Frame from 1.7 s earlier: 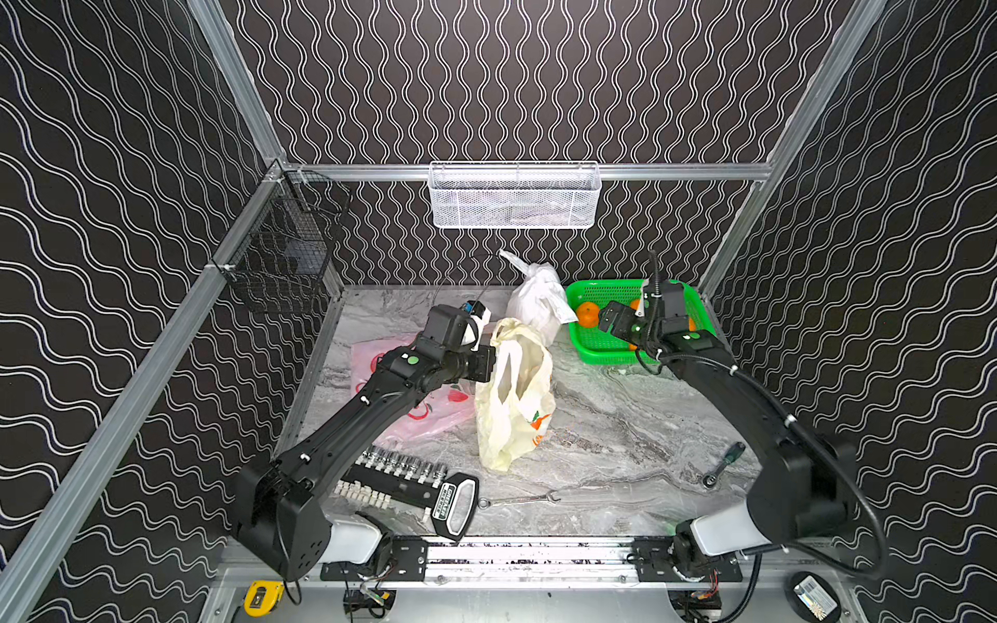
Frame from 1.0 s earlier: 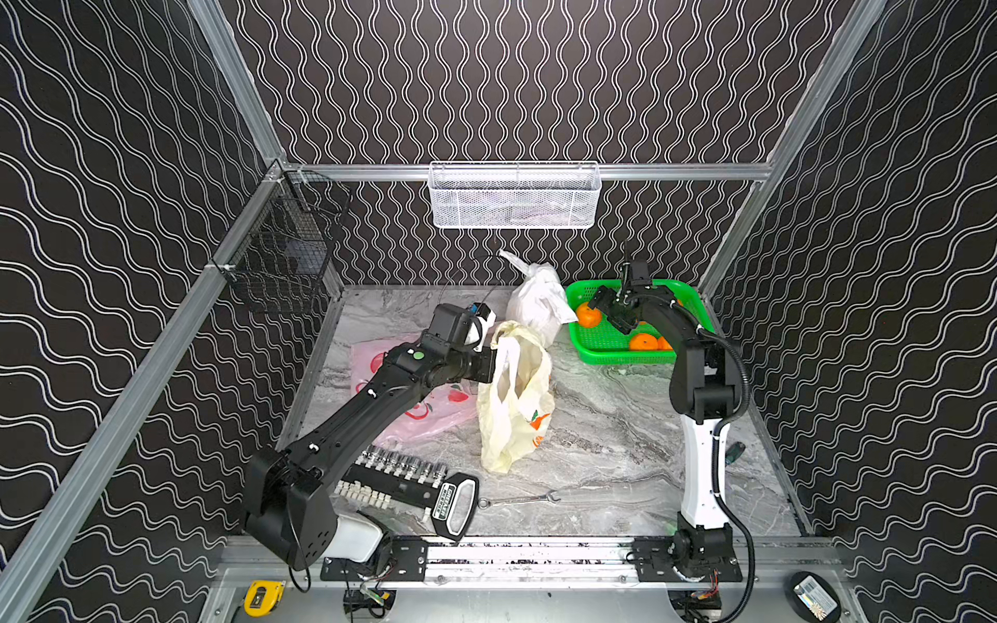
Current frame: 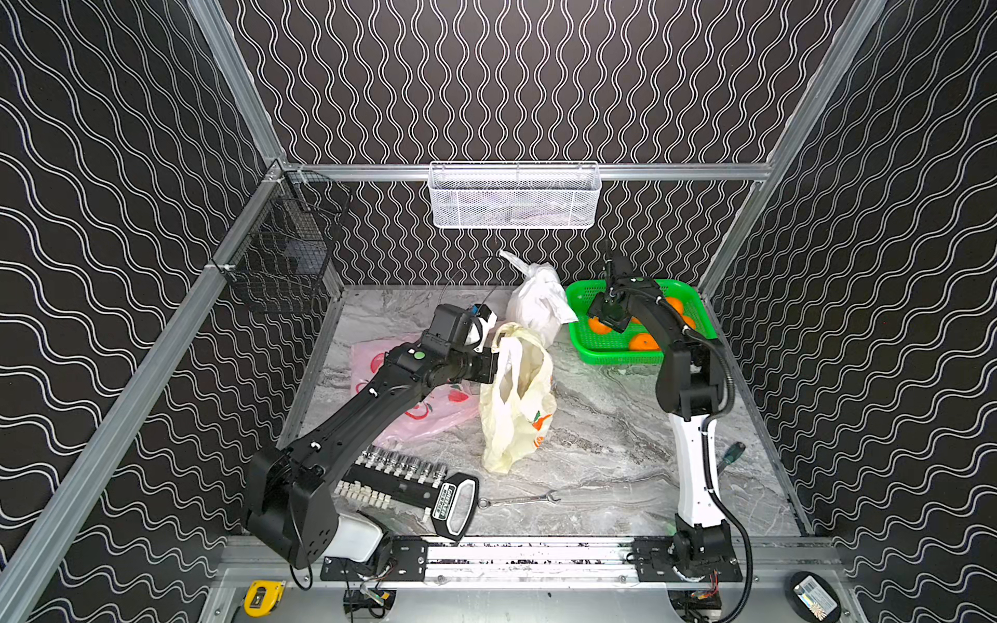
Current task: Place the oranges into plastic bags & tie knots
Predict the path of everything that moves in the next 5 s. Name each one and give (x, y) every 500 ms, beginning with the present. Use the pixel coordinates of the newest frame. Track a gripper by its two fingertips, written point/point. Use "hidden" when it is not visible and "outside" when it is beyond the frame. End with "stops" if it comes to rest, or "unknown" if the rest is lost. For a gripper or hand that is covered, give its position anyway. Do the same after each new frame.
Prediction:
orange: (600, 322) (580, 329) (535, 345) hidden hidden hidden hidden hidden hidden hidden hidden
orange: (643, 344) hidden hidden hidden hidden (643, 344) (644, 345) (643, 346) (645, 345) (632, 332) (537, 364)
pale yellow plastic bag: (517, 397) (517, 391) (517, 390) (515, 394) (505, 395) (497, 397) (500, 402) stops
robot's left gripper: (499, 364)/(500, 364) (503, 356)/(503, 356) (506, 353)/(507, 353) (495, 354)/(496, 354) (486, 356)/(487, 356) (471, 364)/(472, 364) (476, 371)/(477, 371) (481, 375)/(481, 375) (484, 377)/(485, 377) (484, 369)/(485, 369) (487, 366)/(488, 366)
robot's right gripper: (593, 312)/(611, 321) (606, 304)/(625, 314) (519, 346)/(536, 345) (523, 359)/(550, 360) (553, 335)/(588, 336) (642, 310)/(673, 327) (638, 318)/(663, 333) (630, 338)/(654, 349) (637, 336)/(655, 344) (622, 317)/(642, 324) (518, 347)/(532, 348)

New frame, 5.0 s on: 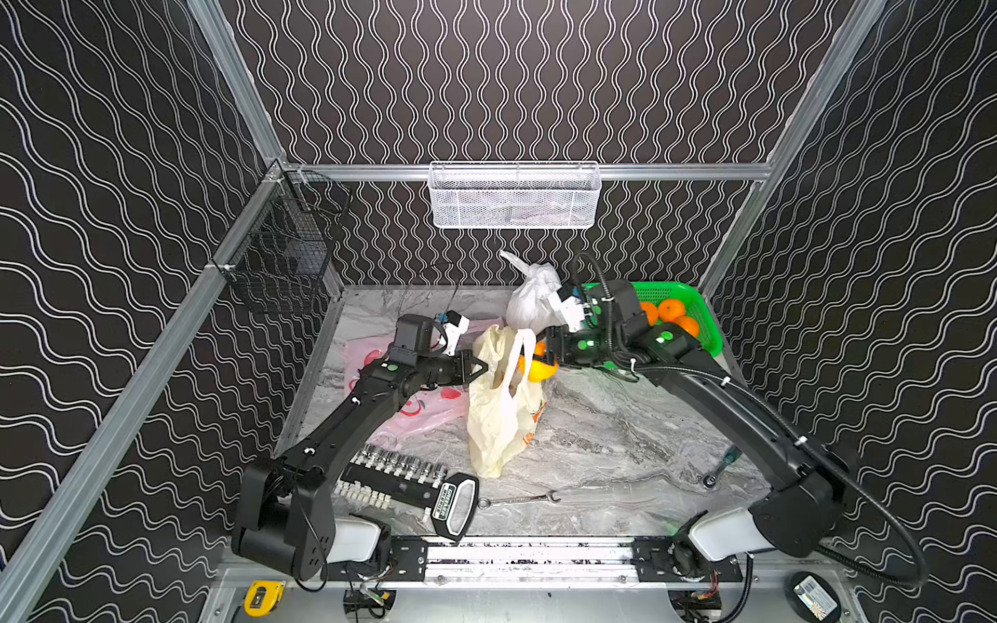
orange: (539, 363) (508, 377) hidden (502, 389) (500, 392) (501, 394) (504, 398) (505, 399) hidden hidden hidden
orange: hidden (679, 347) hidden (679, 347) (679, 350) (675, 353) (663, 341) (563, 358) (516, 372) (498, 378) hidden
robot's right gripper: (522, 349)/(537, 350) (486, 358)/(509, 358) (554, 333)/(586, 336) (666, 320)/(697, 335) (665, 336)/(694, 350) (667, 345)/(685, 353) (668, 325)/(687, 335) (545, 338)/(562, 343) (478, 351)/(494, 353) (491, 346)/(522, 345) (551, 331)/(590, 336)

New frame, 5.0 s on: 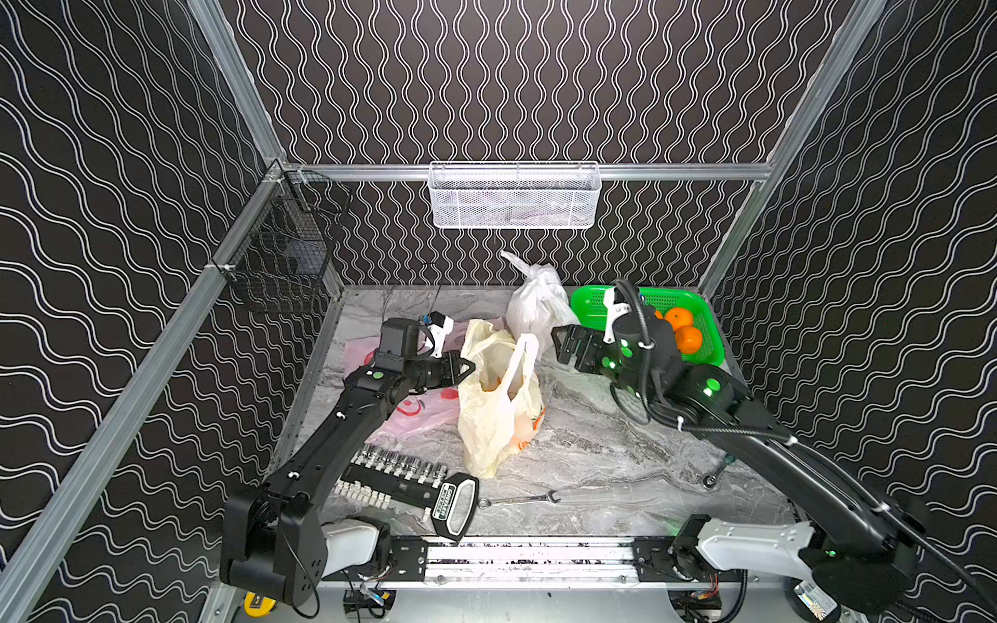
pale yellow plastic bag: (498, 400) (496, 400) (495, 400) (521, 385) (533, 384) (534, 396) stops
robot's left gripper: (474, 366)/(474, 366) (471, 365)/(471, 365) (469, 365)/(470, 365) (499, 369)/(500, 369) (467, 359)/(504, 366) (499, 331)/(523, 364) (527, 320)/(529, 360) (544, 343)/(543, 381) (539, 350)/(539, 364) (530, 354)/(531, 354) (518, 347)/(519, 347)
robot's right gripper: (551, 332)/(590, 337) (487, 347)/(532, 352) (510, 349)/(530, 351) (546, 297)/(546, 297) (551, 306)/(551, 306) (566, 328)/(566, 328) (564, 330)/(564, 330) (566, 330)/(566, 330) (575, 326)/(575, 326) (557, 341)/(562, 330) (569, 363)/(599, 328)

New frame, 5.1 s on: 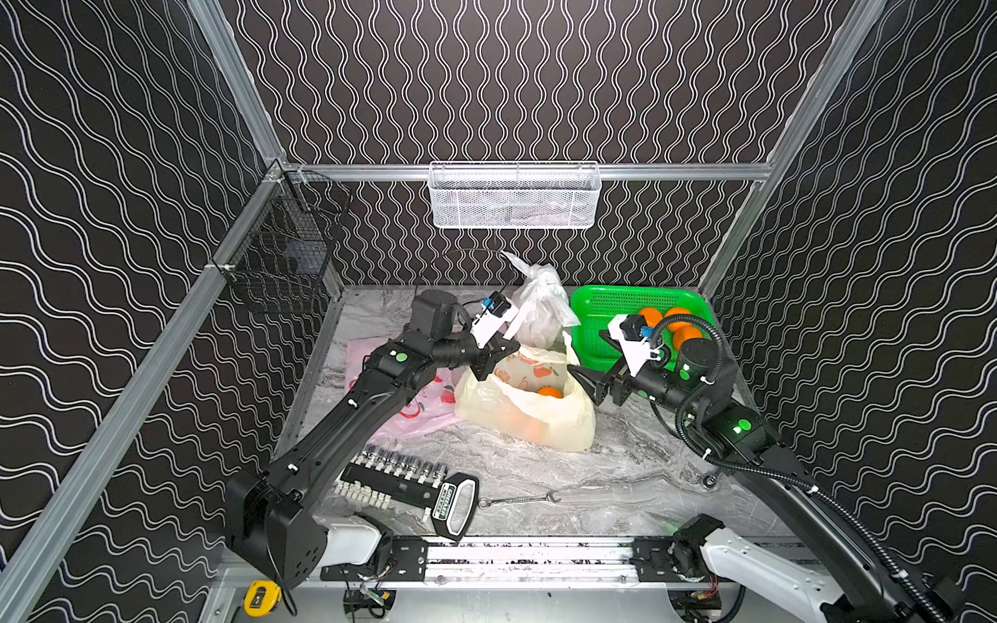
orange: (550, 397) (548, 399) (548, 398) (547, 401) (544, 413) (544, 417) (547, 413) (550, 406) stops
robot's left gripper: (518, 346)/(519, 346) (517, 344)/(517, 344) (519, 347)/(519, 347) (518, 349)/(525, 361) (502, 352)/(517, 385) (518, 364)/(525, 384) (523, 373)/(523, 374) (525, 367)/(525, 368) stops
robot's right gripper: (570, 366)/(600, 332) (574, 378)/(584, 339) (576, 371)/(578, 356) (555, 378)/(555, 378) (540, 391)/(541, 390) (539, 393)/(539, 393) (542, 398)/(546, 384) (572, 356)/(594, 340) (586, 333)/(602, 337) (576, 341)/(583, 344) (576, 346)/(576, 346)

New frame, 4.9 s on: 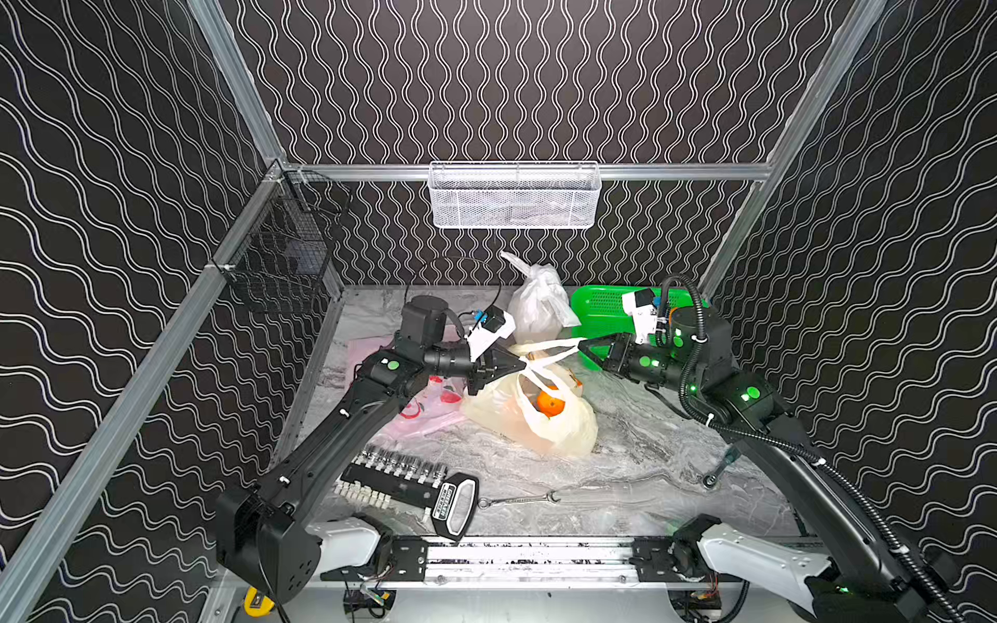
robot's left gripper: (525, 365)/(525, 366) (522, 357)/(522, 357) (519, 356)/(519, 356) (506, 328)/(518, 351) (531, 333)/(534, 365) (544, 362)/(545, 393) (537, 380)/(537, 391) (530, 384)/(530, 385) (527, 378)/(527, 379) (535, 371)/(535, 372) (527, 379)/(526, 380)
robot's right gripper: (580, 344)/(580, 344) (538, 389)/(538, 389) (526, 400)/(526, 400) (533, 408)/(533, 408) (528, 408)/(528, 408) (528, 406)/(528, 406) (526, 403)/(526, 403) (533, 418)/(544, 397) (565, 357)/(571, 351) (546, 367)/(547, 364) (532, 373)/(532, 372)

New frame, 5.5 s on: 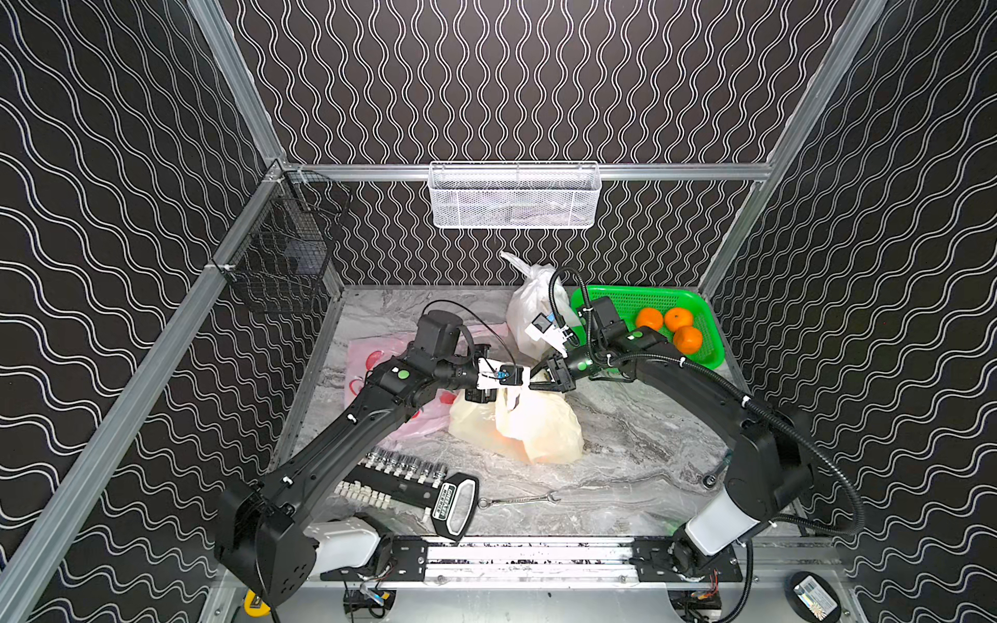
robot's left gripper: (521, 373)/(521, 375) (517, 377)/(517, 379) (516, 386)/(516, 387) (512, 386)/(512, 387) (509, 385)/(509, 386) (511, 384)/(511, 390) (510, 386)/(509, 396) (509, 388)/(507, 398) (506, 393)/(506, 394) (511, 386)/(511, 388) (521, 377)/(521, 378)
robot's right gripper: (519, 385)/(519, 383) (519, 377)/(520, 374) (530, 388)/(538, 366) (525, 408)/(537, 375) (522, 400)/(527, 388) (530, 391)/(531, 390) (533, 390)/(533, 389) (532, 386)/(532, 385) (532, 387)/(532, 386) (538, 362)/(548, 348) (523, 354)/(525, 351)

